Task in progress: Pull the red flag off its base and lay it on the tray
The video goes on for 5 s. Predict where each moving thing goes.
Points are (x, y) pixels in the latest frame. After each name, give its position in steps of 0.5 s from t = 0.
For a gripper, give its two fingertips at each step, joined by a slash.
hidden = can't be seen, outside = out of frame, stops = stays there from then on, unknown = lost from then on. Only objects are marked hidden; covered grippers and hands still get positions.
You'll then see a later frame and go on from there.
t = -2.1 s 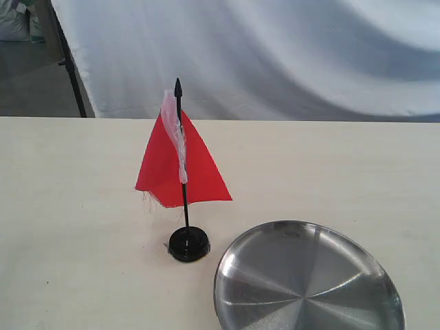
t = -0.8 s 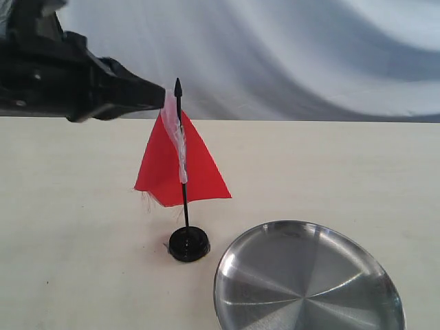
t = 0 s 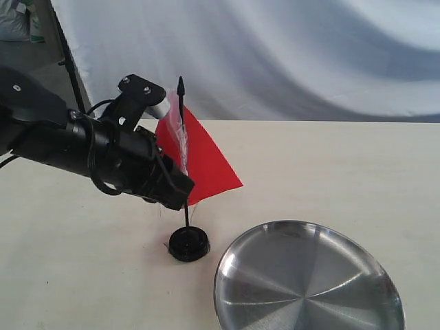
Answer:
red flag on black pole: (190, 161) (188, 165) (189, 166) (190, 166) (192, 166) (217, 173) (275, 190) (276, 233) (271, 240) (267, 246) (267, 246)
robot's left gripper: (179, 179)/(193, 190) (173, 204)/(190, 218) (168, 201)/(191, 218) (169, 192)/(193, 209) (187, 188)/(200, 198) (208, 182)/(209, 183) (321, 192)/(323, 193) (327, 300)/(348, 300) (316, 265)/(319, 266) (226, 160)/(226, 160) (104, 130)/(104, 130)

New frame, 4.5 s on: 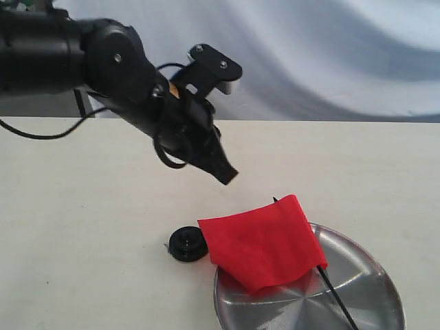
robot's left gripper: (226, 160)/(226, 160) (104, 130)/(104, 130) outside outside outside outside outside outside outside outside outside

